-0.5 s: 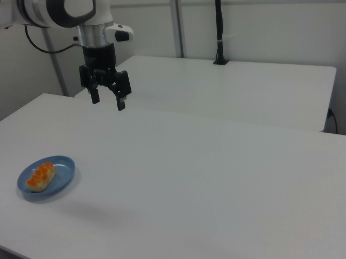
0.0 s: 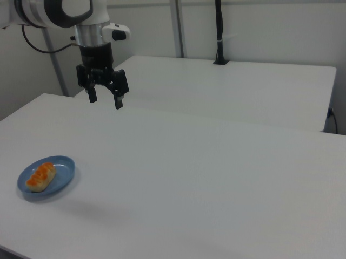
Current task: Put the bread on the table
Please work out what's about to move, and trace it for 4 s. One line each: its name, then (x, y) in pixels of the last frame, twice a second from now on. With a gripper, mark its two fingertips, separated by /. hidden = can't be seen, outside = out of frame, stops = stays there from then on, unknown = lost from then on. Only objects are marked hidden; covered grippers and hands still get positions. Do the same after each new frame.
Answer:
orange-topped bread roll: (41, 177) (41, 177) (41, 177) (44, 172) (49, 163) (63, 152) (117, 138) (133, 154) (137, 153)
gripper: (119, 107)/(95, 102) (88, 111)/(63, 109) (60, 140)/(37, 139) (49, 163)/(28, 163) (50, 179)/(38, 179) (65, 149)/(61, 149) (124, 139)/(117, 138) (139, 152)/(124, 150) (134, 129)/(115, 127)

